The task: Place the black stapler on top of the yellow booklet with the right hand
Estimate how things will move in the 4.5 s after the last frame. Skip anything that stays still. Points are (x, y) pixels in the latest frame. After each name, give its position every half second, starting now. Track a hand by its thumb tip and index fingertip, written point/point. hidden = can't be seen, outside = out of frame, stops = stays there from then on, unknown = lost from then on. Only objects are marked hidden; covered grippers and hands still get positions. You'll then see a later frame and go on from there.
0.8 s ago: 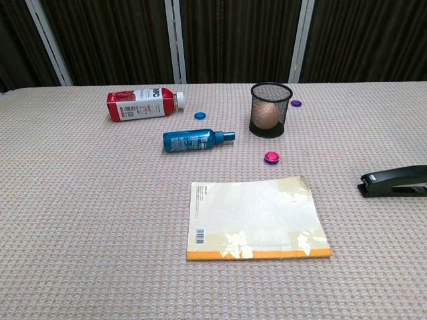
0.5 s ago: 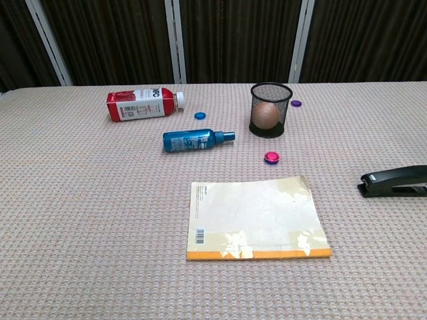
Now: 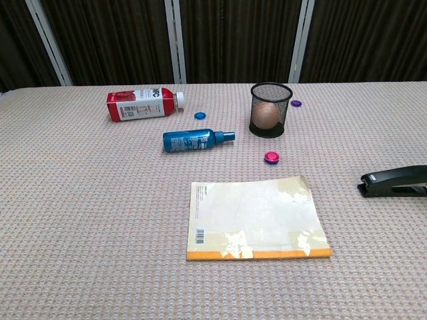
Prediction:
black stapler: (398, 181) (398, 181) (399, 182) (401, 182) (402, 183) (388, 191) (331, 209) (280, 215) (272, 213) (272, 215)
right robot hand: outside outside (412, 195)/(387, 166) (404, 190)/(393, 172) (404, 190)/(394, 173) (390, 198)/(381, 180) (333, 217)/(324, 197) (284, 222)/(275, 202) (274, 221)/(264, 201) (304, 213)/(266, 142)

